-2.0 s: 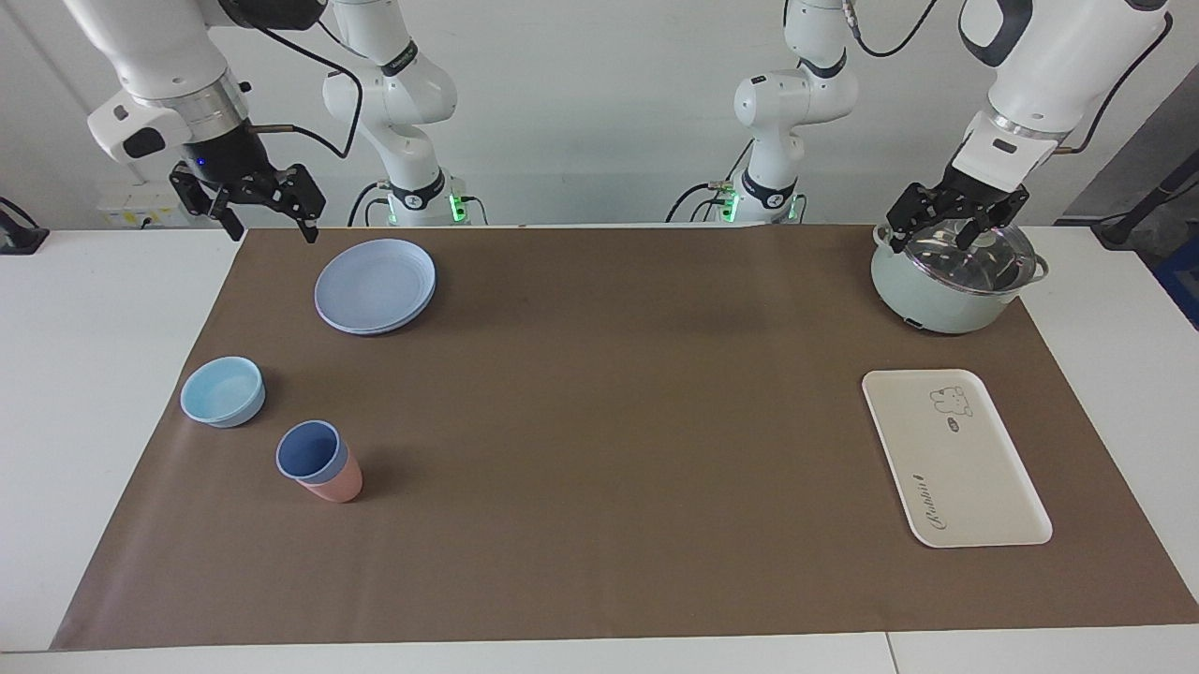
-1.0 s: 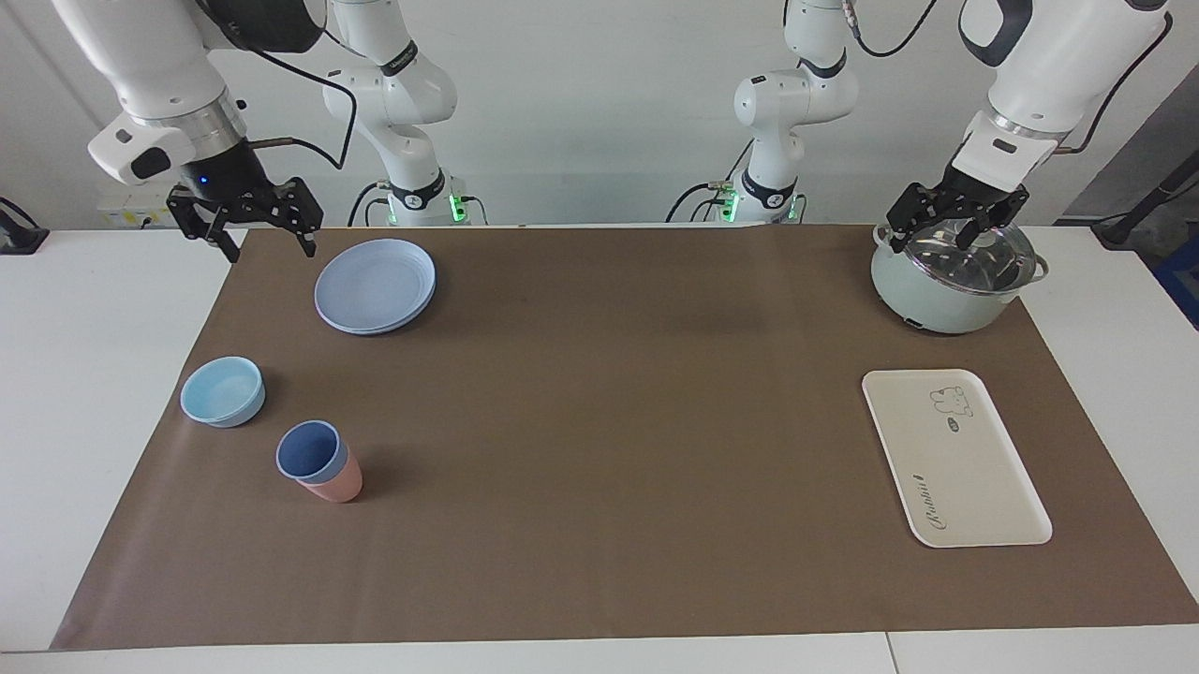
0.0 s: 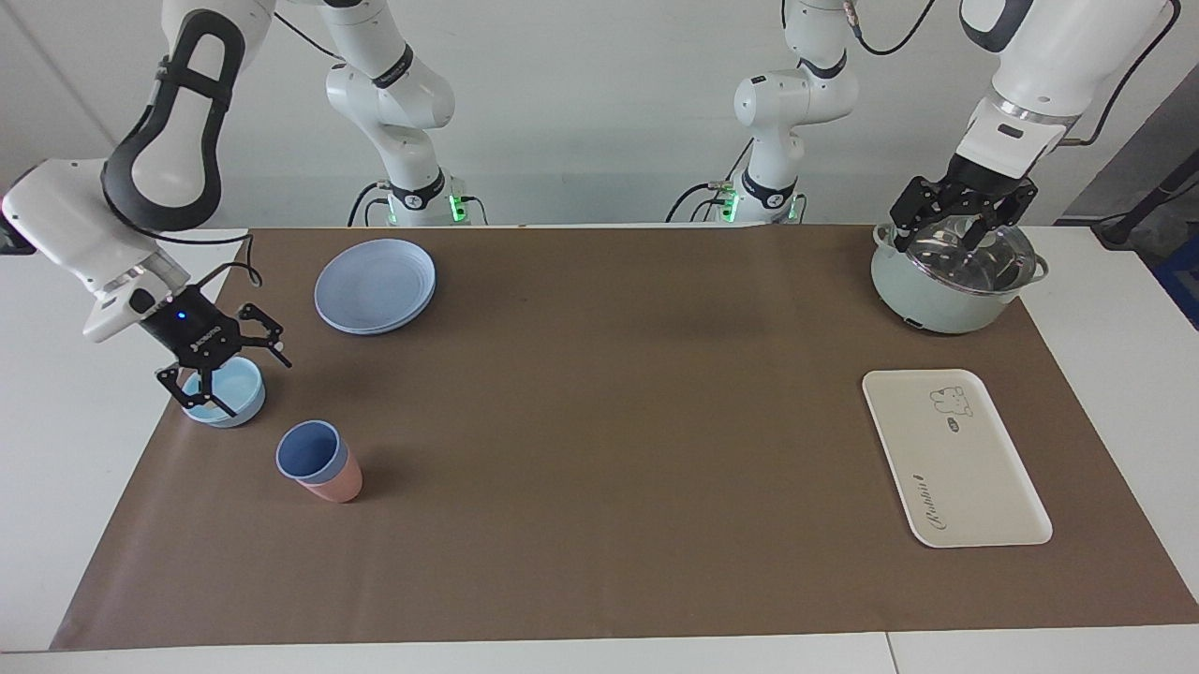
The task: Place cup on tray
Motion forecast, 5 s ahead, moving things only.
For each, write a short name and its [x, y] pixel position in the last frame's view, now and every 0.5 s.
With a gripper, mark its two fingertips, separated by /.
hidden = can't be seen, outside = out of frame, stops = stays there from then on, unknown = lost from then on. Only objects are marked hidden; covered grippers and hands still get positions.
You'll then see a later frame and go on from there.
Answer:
blue cup: [317, 459] [317, 459] [317, 459] [317, 459] [317, 459] [317, 459] [322, 462] [322, 462] [331, 447] [444, 412] [600, 379]
pink cup: [324, 468] [324, 468] [324, 468] [324, 468] [324, 468] [324, 468] [330, 470] [330, 470] [341, 458] [452, 425] [600, 392]
robot's left gripper: [904, 247]/[967, 245] [898, 245]/[963, 244] [896, 255]/[959, 253] [890, 253]/[953, 251] [865, 249]/[929, 250] [867, 248]/[931, 249] [869, 245]/[932, 245] [871, 244]/[934, 245] [851, 243]/[912, 248] [806, 258]/[859, 269] [728, 301]/[776, 307]
robot's right gripper: [235, 414]/[286, 369] [270, 457]/[315, 410] [283, 475]/[327, 428] [296, 485]/[340, 437] [305, 495]/[349, 448] [306, 498]/[351, 452] [317, 500]/[361, 454] [321, 499]/[359, 459] [322, 487]/[364, 444] [455, 462]/[501, 422] [593, 413]/[635, 381]

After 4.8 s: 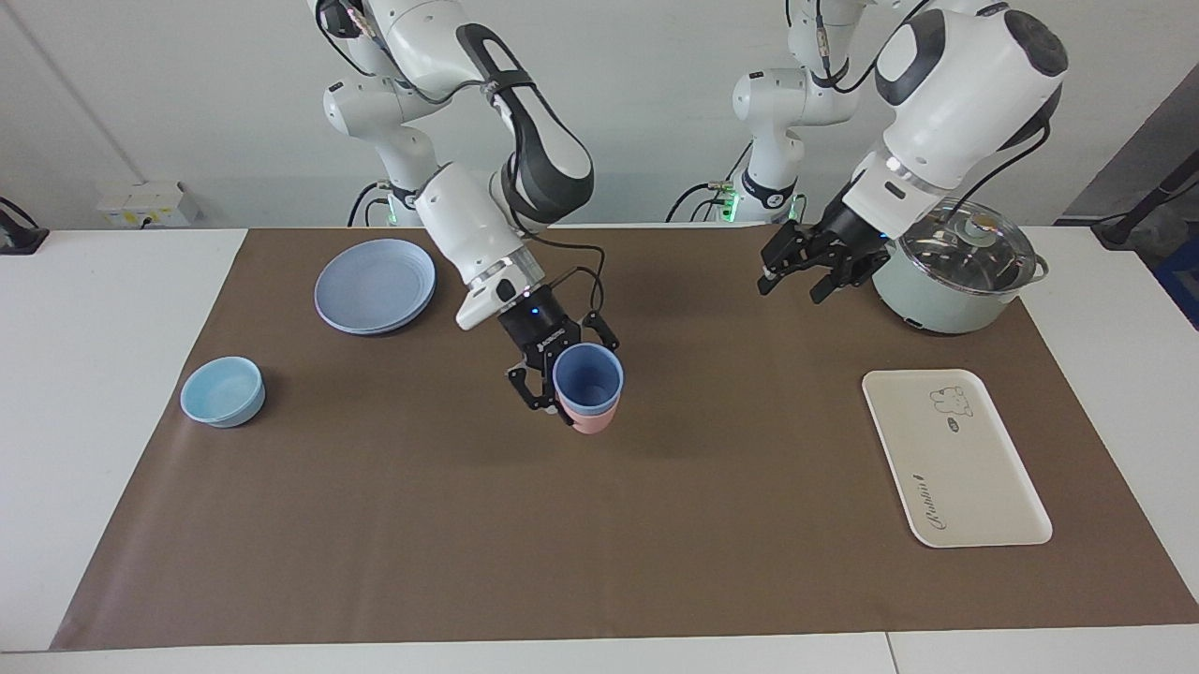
blue cup: [588, 384] [617, 372] [617, 374] [614, 376] [613, 376] [613, 376] [630, 354] [732, 363] [899, 390] [946, 394] [943, 409]
pink cup: [590, 397] [614, 385] [613, 387] [611, 389] [610, 390] [609, 391] [617, 387] [607, 389] [523, 425] [387, 451] [334, 461]
robot's left gripper: [767, 288]/[816, 297] [691, 316]/[738, 318] [640, 345]/[684, 345] [633, 377]/[670, 375] [621, 372]/[642, 371] [638, 370]/[641, 370] [654, 346]/[657, 346] [810, 364]/[813, 363] [973, 387]/[976, 387] [974, 391]/[977, 391] [967, 417]/[969, 417]
robot's right gripper: [571, 426]/[615, 391] [604, 406]/[644, 377] [592, 414]/[632, 385] [595, 413]/[634, 383] [594, 413]/[634, 384] [594, 413]/[634, 384] [600, 410]/[638, 380] [588, 416]/[629, 387] [515, 453]/[561, 422] [367, 485]/[417, 448] [316, 498]/[361, 458]

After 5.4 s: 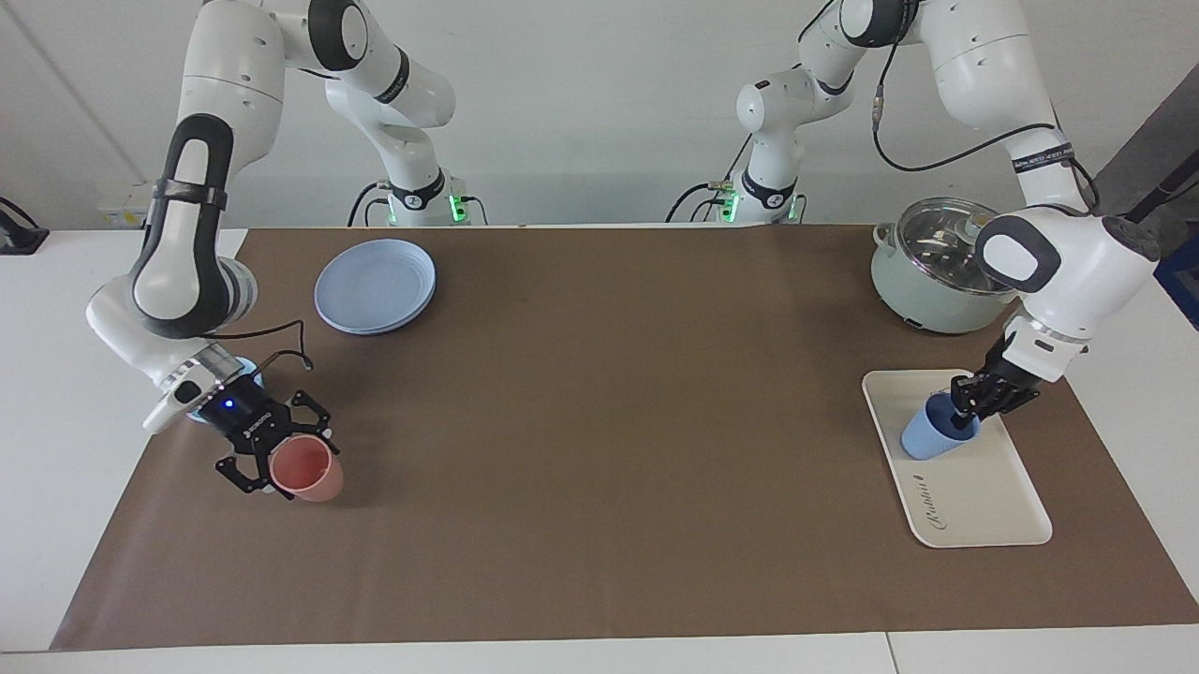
robot's left gripper: [958, 427]/[972, 427] [950, 412]/[1000, 415] [893, 354]/[953, 353] [874, 255]/[939, 255] [872, 232]/[938, 232] [901, 243]/[968, 240] [900, 246]/[965, 243] stops
robot's right gripper: [295, 497]/[337, 457] [292, 498]/[332, 457] [303, 499]/[342, 459] [303, 501]/[349, 454] [300, 499]/[346, 451] [272, 461]/[327, 409] [279, 404]/[348, 369] [254, 308]/[327, 303] [230, 218]/[298, 222] [255, 225]/[322, 228] [260, 237]/[327, 240]

